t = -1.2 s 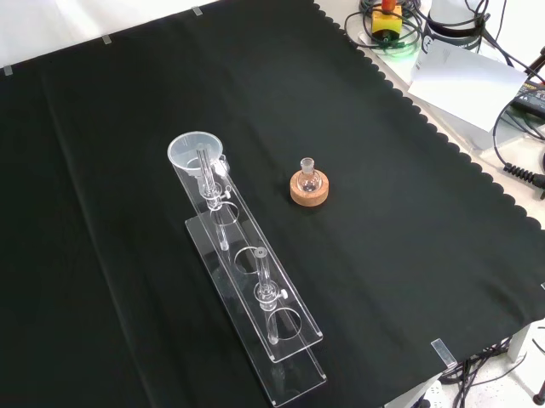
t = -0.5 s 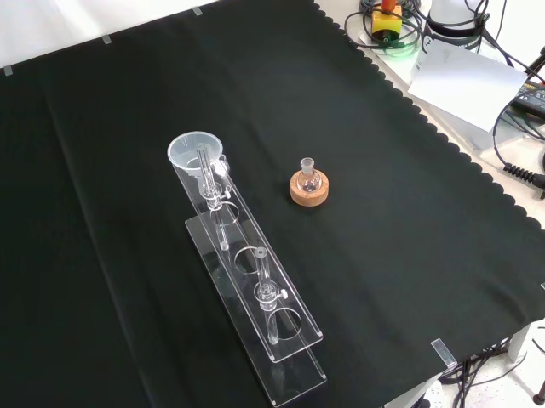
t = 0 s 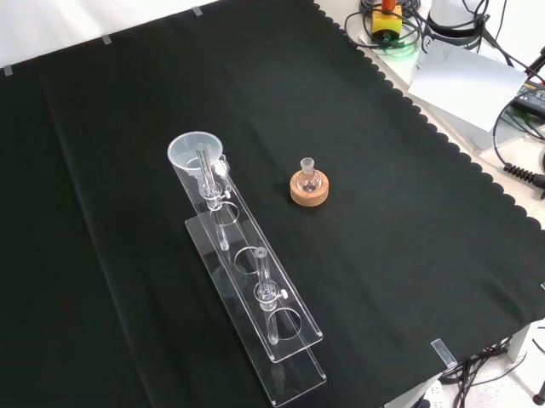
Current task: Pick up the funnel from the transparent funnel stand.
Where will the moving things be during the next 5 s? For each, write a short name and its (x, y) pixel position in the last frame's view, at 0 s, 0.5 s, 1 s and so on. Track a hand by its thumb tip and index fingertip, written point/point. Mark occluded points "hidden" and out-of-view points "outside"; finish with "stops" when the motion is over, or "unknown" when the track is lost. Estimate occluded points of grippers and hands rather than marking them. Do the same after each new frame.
five-fingered robot hand: outside outside outside (245, 68)/(180, 64) (256, 96)/(178, 89) (263, 127)/(179, 127) (265, 140)/(180, 143) (256, 146)/(171, 151) (249, 151)/(163, 157) (245, 156)/(159, 162) (242, 158)/(157, 166)

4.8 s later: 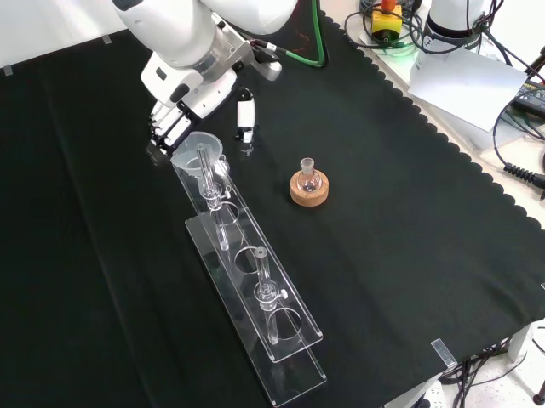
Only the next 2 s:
translucent plastic funnel: (195, 156) (195, 156) (196, 156) (200, 150) (201, 131)
five-fingered robot hand: (244, 157)/(159, 164) (238, 160)/(153, 168) (235, 163)/(155, 171) (236, 159)/(164, 164) (235, 142)/(163, 142)

